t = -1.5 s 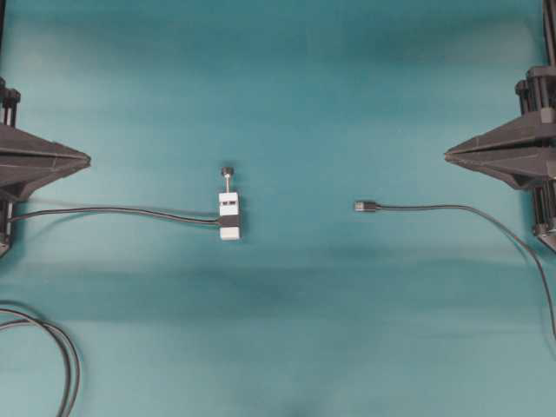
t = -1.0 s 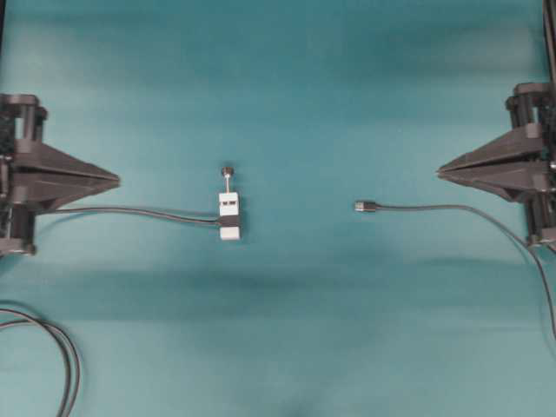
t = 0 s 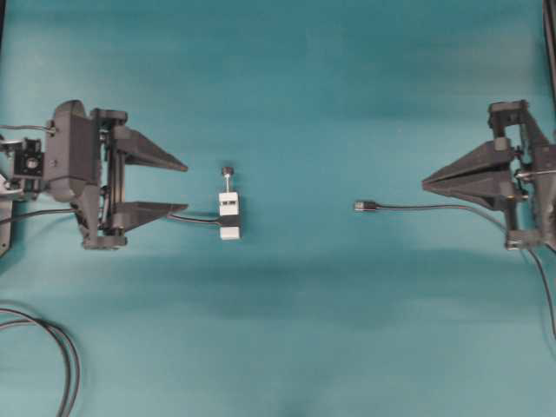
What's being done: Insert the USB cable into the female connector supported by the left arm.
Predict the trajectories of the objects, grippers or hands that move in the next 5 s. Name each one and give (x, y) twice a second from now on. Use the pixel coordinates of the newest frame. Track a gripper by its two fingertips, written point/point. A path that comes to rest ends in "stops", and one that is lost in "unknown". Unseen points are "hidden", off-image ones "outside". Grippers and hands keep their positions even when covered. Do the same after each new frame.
black cable's male USB plug: (366, 206) (366, 206) (366, 206) (366, 206) (366, 206) (366, 206) (365, 203) (365, 201) (365, 206) (362, 208) (352, 204)
robot's left gripper: (185, 161)/(186, 212) (206, 151)/(208, 210) (198, 143)/(203, 201) (188, 150)/(192, 207) (186, 151)/(189, 208) (188, 149)/(192, 206) (188, 149)/(192, 206) (187, 149)/(190, 207) (181, 159)/(183, 216) (182, 167)/(182, 223) (185, 178)/(185, 234)
robot's right gripper: (427, 186)/(426, 180) (410, 191)/(410, 175) (405, 209)/(406, 171) (373, 215)/(375, 180) (365, 217)/(368, 183) (372, 218)/(374, 184) (371, 220)/(373, 188) (372, 216)/(373, 201) (373, 221)/(373, 206) (375, 222)/(375, 206) (362, 214)/(361, 198)

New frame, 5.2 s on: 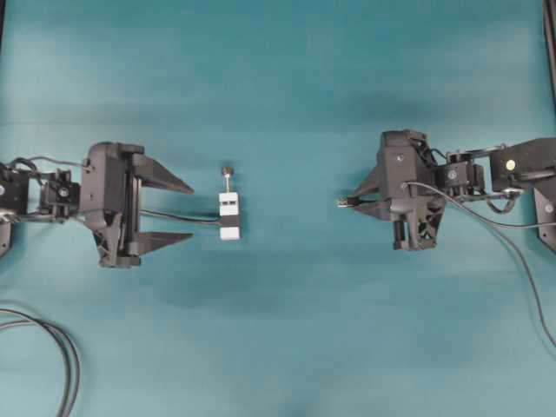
black cable's male USB plug: (348, 202) (327, 202) (306, 201) (289, 217) (274, 220) (262, 223) (256, 222) (256, 220) (254, 219) (248, 220) hidden
robot's left gripper: (190, 185)/(189, 240) (191, 188)/(191, 242) (197, 190)/(198, 243) (204, 195)/(204, 247) (203, 196)/(203, 247) (206, 197)/(206, 246) (204, 199)/(204, 237) (217, 196)/(218, 234) stops
robot's right gripper: (353, 208)/(352, 192) (338, 205)/(337, 189) (311, 208)/(309, 191) (294, 224)/(291, 208) (278, 226)/(276, 210) (263, 229)/(260, 213) (259, 228)/(256, 212) (260, 226)/(257, 210) (256, 225)/(254, 209) (253, 225)/(250, 210) (249, 226)/(247, 210)

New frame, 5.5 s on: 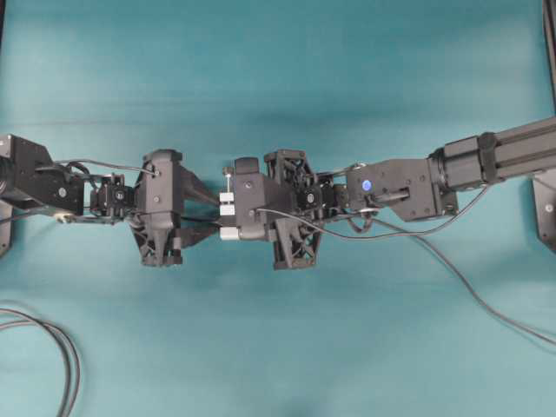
robot's left gripper: (218, 196)/(219, 234) (217, 197)/(218, 234) (217, 198)/(217, 236) (217, 202)/(217, 240) (215, 203)/(215, 241) (213, 205)/(212, 242) (206, 209)/(204, 248) (199, 209)/(197, 247) (194, 207)/(193, 245) (201, 200)/(201, 238) (212, 199)/(213, 237)
robot's right gripper: (243, 231)/(242, 215) (236, 232)/(234, 216) (232, 233)/(231, 217) (233, 234)/(231, 218) (234, 236)/(233, 220) (234, 237)/(233, 221) (234, 238)/(233, 222) (251, 246)/(248, 212) (254, 235)/(253, 226) stops

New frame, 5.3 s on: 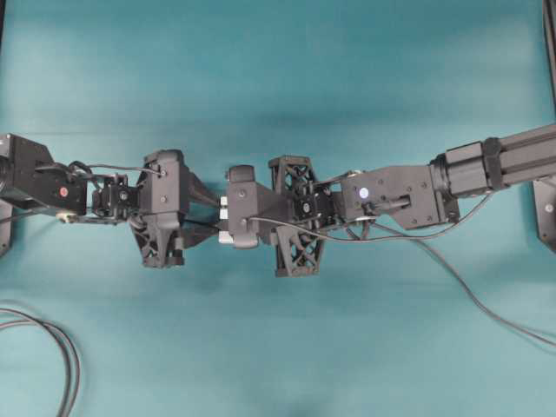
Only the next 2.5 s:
white clamp with female USB connector: (229, 215) (232, 215) (234, 215) (235, 215) (243, 217) (247, 218)
robot's left gripper: (218, 199)/(218, 236) (224, 199)/(224, 237) (226, 200)/(226, 237) (226, 200)/(227, 238) (203, 200)/(203, 240) (155, 192)/(155, 234)
robot's right gripper: (250, 235)/(250, 226) (250, 234)/(250, 225) (251, 234)/(250, 225) (250, 234)/(249, 225) (263, 238)/(262, 214) (301, 243)/(300, 198)

